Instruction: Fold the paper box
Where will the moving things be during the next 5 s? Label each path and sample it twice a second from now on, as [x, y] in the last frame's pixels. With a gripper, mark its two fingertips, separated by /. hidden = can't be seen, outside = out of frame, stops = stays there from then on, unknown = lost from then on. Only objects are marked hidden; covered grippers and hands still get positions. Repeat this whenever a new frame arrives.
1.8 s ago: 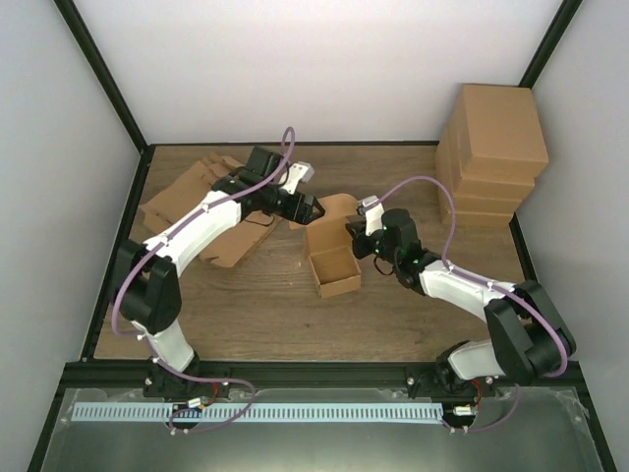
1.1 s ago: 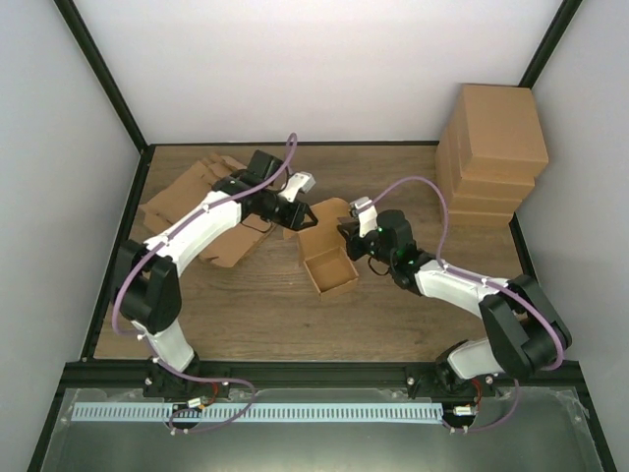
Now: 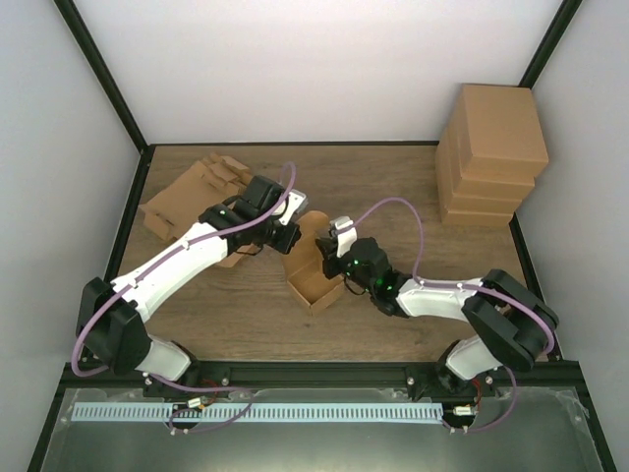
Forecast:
robot's left gripper: [296, 234]/[299, 236] [293, 236]/[295, 237] [289, 243]/[292, 244] [290, 244]/[292, 246] [283, 254]/[285, 255] [285, 252]/[287, 253] [285, 252]/[288, 253] [285, 250]/[287, 250] [283, 247]/[284, 247] stops
robot's right gripper: [317, 242]/[317, 242] [311, 241]/[312, 241] [316, 250]/[324, 245] [316, 262]/[331, 251] [322, 304]/[334, 290] [293, 305]/[300, 280] [294, 305]/[297, 281] [294, 305]/[298, 282] [291, 303]/[296, 279] [294, 306]/[300, 281] [296, 293]/[300, 279]

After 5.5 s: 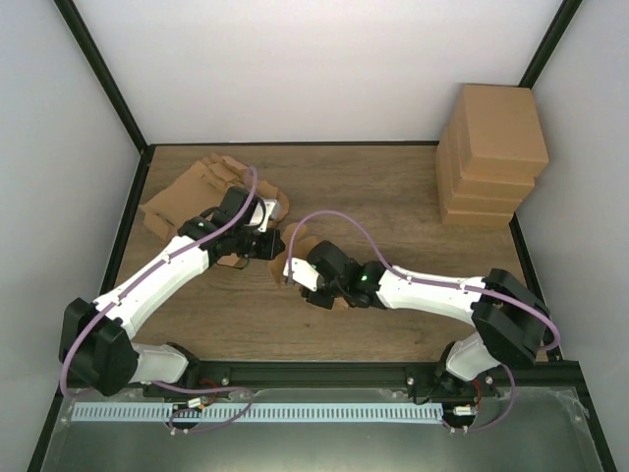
small brown cardboard box: [311, 272] [315, 274] [317, 275] [319, 276] [321, 276] [324, 277] [324, 279] [320, 285] [313, 294] stops
robot's left gripper: [283, 247]/[284, 247] [291, 250]/[292, 250] [291, 251]/[292, 251] [291, 251]/[292, 251] [291, 251]/[292, 251] [291, 251]/[292, 251] [290, 251]/[291, 251] [285, 248]/[298, 249] [264, 257]/[291, 260] [267, 297]/[287, 292] [288, 317]/[303, 309]
robot's right gripper: [302, 288]/[305, 276] [300, 288]/[304, 274] [303, 283]/[309, 263] [322, 248]/[334, 232] [316, 245]/[323, 234] [318, 250]/[321, 245] [309, 260]/[312, 255] [315, 256]/[317, 255] [322, 261]/[325, 257] [314, 255]/[320, 247] [311, 263]/[318, 256]

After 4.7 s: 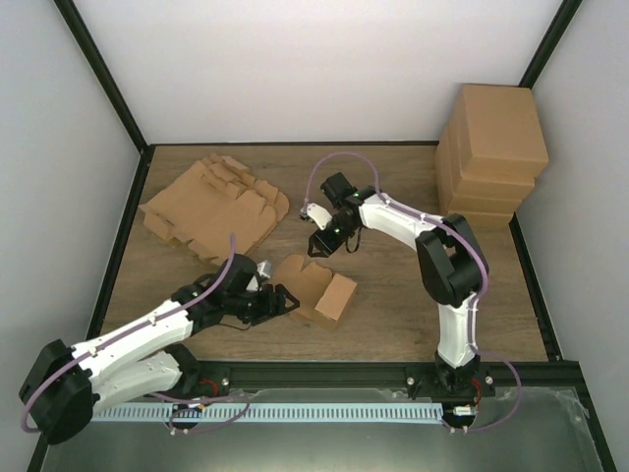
small brown cardboard box: [313, 294] [313, 294] [313, 292] [314, 291] [314, 291] [316, 287] [322, 275] [322, 262] [321, 265] [324, 283] [327, 297]
robot's left gripper: [281, 312]/[299, 305] [290, 326]/[303, 317] [296, 322]/[305, 315] [284, 323]/[291, 315] [288, 318]/[293, 312] [296, 310]/[296, 309] [300, 270]/[301, 269] [303, 253]/[304, 253] [308, 250]/[310, 250] [301, 261]/[306, 260] [293, 251]/[302, 249]
robot's right gripper: [310, 255]/[318, 248] [311, 268]/[316, 264] [309, 265]/[309, 265] [309, 265]/[309, 265] [309, 265]/[309, 265] [308, 263]/[308, 263] [312, 244]/[312, 244] [329, 234]/[329, 234] [330, 235]/[332, 235] [320, 249]/[327, 247] [335, 236]/[349, 233]

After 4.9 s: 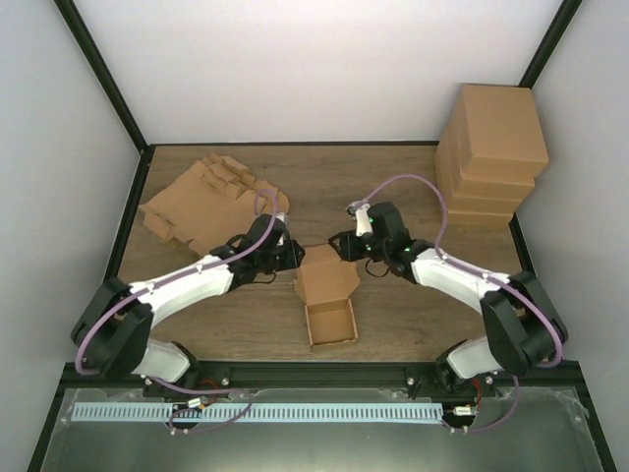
small brown cardboard box: [327, 297] [327, 297] [327, 297] [328, 296] [328, 295] [328, 297] [327, 298] [330, 294] [331, 289] [331, 283] [330, 283]
robot's left gripper: [295, 253]/[304, 252] [277, 280]/[286, 277] [290, 290]/[297, 285] [295, 289]/[302, 283] [299, 293]/[306, 288] [304, 291]/[311, 286] [308, 290]/[312, 287] [310, 288]/[312, 287] [311, 286]/[312, 286] [313, 279]/[316, 280] [304, 270]/[312, 273]
robot's right gripper: [330, 241]/[342, 238] [367, 251]/[386, 251] [362, 275]/[373, 277] [359, 275]/[366, 277] [353, 282]/[358, 284] [346, 284]/[350, 285] [339, 287]/[343, 288] [338, 284]/[339, 284] [338, 283]/[339, 282] [333, 282]/[334, 280] [329, 288]/[330, 282]

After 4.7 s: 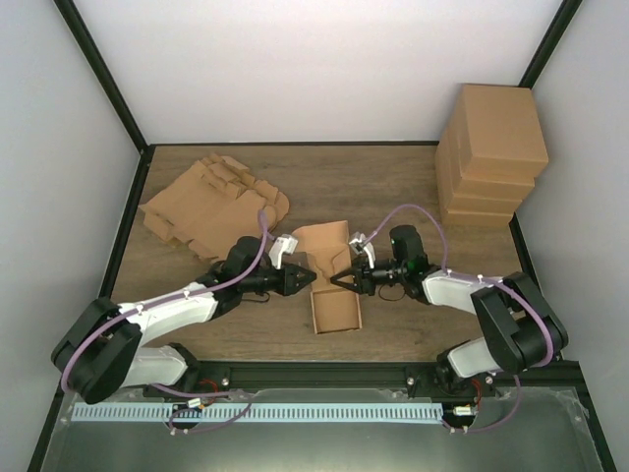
small brown cardboard box: [331, 279] [328, 287] [326, 289] [325, 290] [328, 292] [331, 295] [332, 293] [328, 287] [323, 275] [329, 275] [333, 277]
robot's left gripper: [312, 275]/[317, 276] [291, 263]/[302, 267] [288, 210]/[312, 225] [306, 229]/[318, 259] [322, 250]/[322, 253] [323, 259]/[323, 259] [327, 263]/[327, 264] [321, 255]/[321, 256] [318, 245]/[318, 245] [330, 256]/[331, 258] [332, 257]/[333, 259]
robot's right gripper: [331, 281]/[333, 276] [332, 290]/[334, 284] [329, 290]/[331, 283] [328, 291]/[330, 284] [328, 294]/[331, 283] [330, 290]/[339, 267] [345, 289]/[361, 267] [380, 266]/[390, 266] [346, 269]/[350, 269] [342, 271]/[348, 272] [373, 267]/[378, 269]

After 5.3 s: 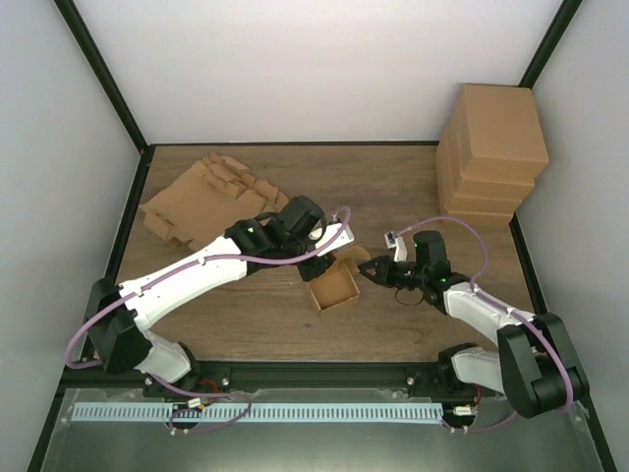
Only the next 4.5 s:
robot's left gripper: [333, 258]/[334, 259] [338, 261]/[339, 262] [339, 264]/[340, 265] [341, 268]/[342, 270] [340, 274]/[341, 275] [345, 270]/[345, 271] [348, 267]/[349, 268] stops
robot's right gripper: [358, 268]/[361, 269] [354, 271]/[356, 272] [350, 276]/[352, 277] [352, 287]/[355, 288] [359, 286]/[362, 286] [344, 311]/[350, 304] [324, 313]/[336, 300] [310, 305]/[323, 291] [310, 295]/[318, 288] [317, 293]/[322, 289]

